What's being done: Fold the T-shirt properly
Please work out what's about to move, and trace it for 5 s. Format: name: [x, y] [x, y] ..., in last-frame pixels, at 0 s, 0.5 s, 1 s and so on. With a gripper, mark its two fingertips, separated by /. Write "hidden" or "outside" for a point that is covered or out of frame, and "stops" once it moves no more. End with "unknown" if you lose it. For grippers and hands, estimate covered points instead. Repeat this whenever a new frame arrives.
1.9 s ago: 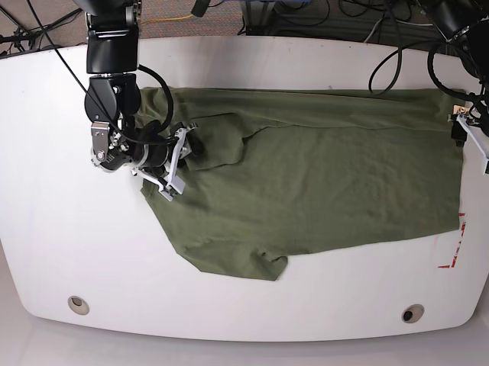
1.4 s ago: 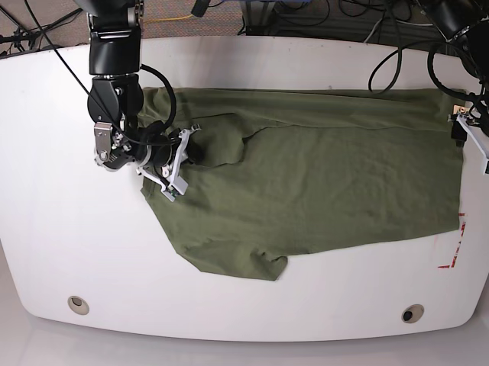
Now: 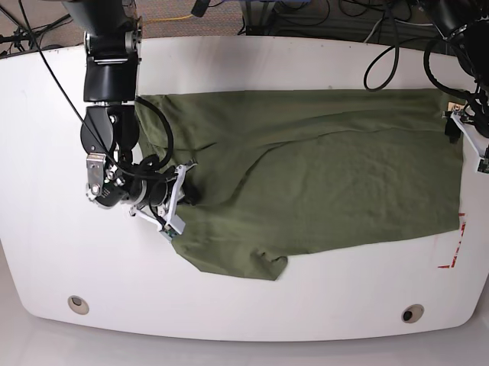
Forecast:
olive green T-shirt: [300, 175] [299, 175] [298, 175] [298, 175] [298, 175] [298, 175] [298, 173] [295, 168] [286, 144] [277, 133] [273, 133]
robot's left gripper: [487, 156]/[455, 147] [487, 156]/[455, 147] [473, 132]/[440, 122] [472, 139]/[439, 129] [477, 133]/[444, 124] [481, 109]/[450, 106] [461, 112]/[443, 109] [449, 100]/[447, 100] [449, 88]/[448, 88] [459, 87]/[442, 80] [465, 87]/[444, 75]
robot's right gripper: [195, 198]/[194, 198] [201, 199]/[183, 210] [167, 160]/[144, 172] [146, 123]/[123, 131] [156, 120]/[133, 127] [146, 122]/[143, 123] [146, 122]/[143, 123] [142, 105]/[139, 106] [126, 78]/[124, 79] [111, 68]/[108, 69] [111, 67]/[105, 69]

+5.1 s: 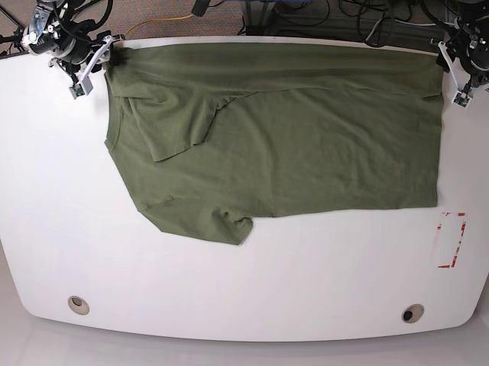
robot's left gripper: [469, 87]/[448, 75] [477, 110]/[454, 100] [478, 151]/[455, 144] [460, 198]/[435, 190] [446, 205]/[423, 201] [457, 206]/[436, 203] [460, 208]/[439, 206] [468, 210]/[439, 217] [447, 205]/[419, 212] [434, 208]/[410, 211] [418, 210]/[417, 210]
robot's right gripper: [114, 66]/[102, 70] [112, 79]/[93, 82] [105, 119]/[86, 122] [109, 178]/[88, 182] [131, 210]/[112, 211] [151, 219]/[135, 219] [167, 216]/[156, 216] [159, 214]/[158, 214] stops

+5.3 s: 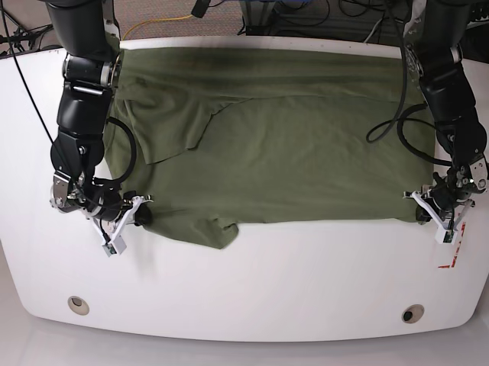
olive green T-shirt: [270, 140] [264, 127] [259, 113] [257, 100] [258, 94] [259, 93] [259, 93] [260, 93] [254, 95] stops
robot's left gripper: [421, 221]/[420, 221] [421, 207]/[420, 207] [426, 175]/[425, 175] [428, 137]/[427, 137] [438, 129]/[425, 123] [448, 145]/[425, 134] [447, 148]/[425, 137] [447, 147]/[424, 136] [443, 135]/[422, 125] [439, 134]/[417, 124] [438, 134]/[417, 123]
robot's right gripper: [150, 222]/[148, 222] [125, 202]/[123, 202] [111, 160]/[109, 161] [118, 119]/[116, 120] [132, 97]/[106, 105] [138, 131]/[107, 139] [159, 140]/[136, 144] [169, 142]/[168, 142] [159, 135]/[157, 136] [156, 116]/[155, 116] [151, 154]/[149, 155]

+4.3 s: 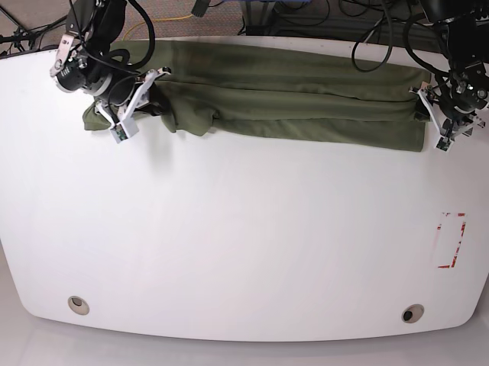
olive green T-shirt: [253, 92] [253, 93] [253, 94] [253, 94] [253, 94] [252, 92] [251, 90] [249, 90] [250, 91] [254, 95] [264, 98]
robot's left gripper: [442, 133]/[421, 123] [438, 133]/[417, 123] [439, 134]/[417, 123] [439, 134]/[417, 123] [439, 134]/[417, 124] [438, 134]/[417, 123] [438, 134]/[417, 124] [438, 134]/[417, 123] [438, 135]/[417, 124] [456, 143]/[433, 136] [462, 124]/[439, 120]
robot's right gripper: [165, 113]/[164, 114] [154, 139]/[153, 139] [150, 161]/[130, 164] [158, 163]/[139, 165] [163, 151]/[163, 151] [128, 134]/[127, 134] [124, 104]/[123, 104] [124, 74]/[106, 77] [125, 80]/[106, 83] [138, 83]/[137, 83] [151, 91]/[150, 91]

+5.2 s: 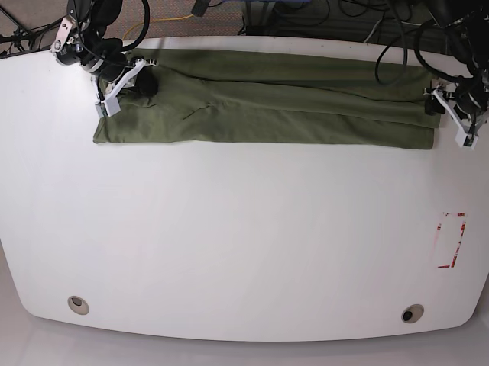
olive green T-shirt: [264, 98] [264, 98] [264, 98] [264, 98] [257, 99] [247, 101] [238, 102] [231, 102] [225, 102] [220, 101] [217, 101]
robot's left gripper: [451, 122]/[429, 117] [453, 128]/[431, 121] [448, 121]/[428, 117] [448, 114]/[428, 112] [433, 119]/[414, 116] [418, 119]/[415, 118] [345, 128]/[342, 125] [286, 123]/[285, 119] [275, 122]/[267, 105] [290, 160]/[276, 140] [337, 137]/[331, 130]
robot's right gripper: [152, 91]/[151, 91] [151, 91]/[150, 91] [151, 91]/[151, 91] [151, 91]/[151, 91] [152, 91]/[151, 91] [151, 91]/[151, 91] [152, 93]/[151, 93] [152, 93]/[151, 93] [152, 93]/[151, 93] [151, 95]/[150, 95] [148, 109]/[139, 111]

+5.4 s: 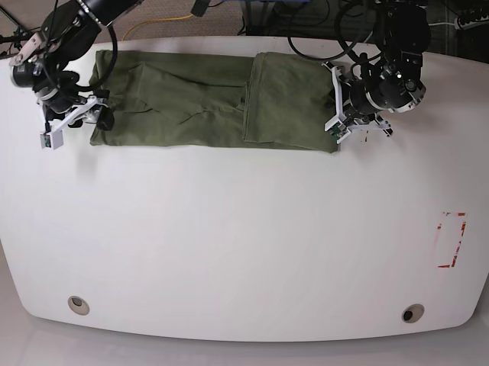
olive green T-shirt: [215, 101] [216, 100] [215, 101] [206, 109] [198, 117] [195, 125] [197, 123] [202, 124] [208, 126] [213, 127] [216, 127]
robot's left gripper: [335, 119]/[329, 113] [336, 116]/[331, 110] [336, 116]/[330, 110] [336, 116]/[330, 110] [309, 130]/[304, 125] [253, 135]/[248, 130] [242, 132]/[237, 126] [242, 132]/[237, 126] [280, 169]/[261, 153] [369, 182]/[354, 172] [406, 182]/[391, 172]
robot's right gripper: [111, 130]/[85, 127] [92, 115]/[79, 107] [126, 107]/[113, 101] [125, 109]/[123, 109] [116, 128]/[114, 128] [175, 137]/[172, 139] [207, 141]/[204, 142] [236, 135]/[213, 151] [229, 119]/[200, 143] [246, 107]/[221, 131] [283, 85]/[264, 112]

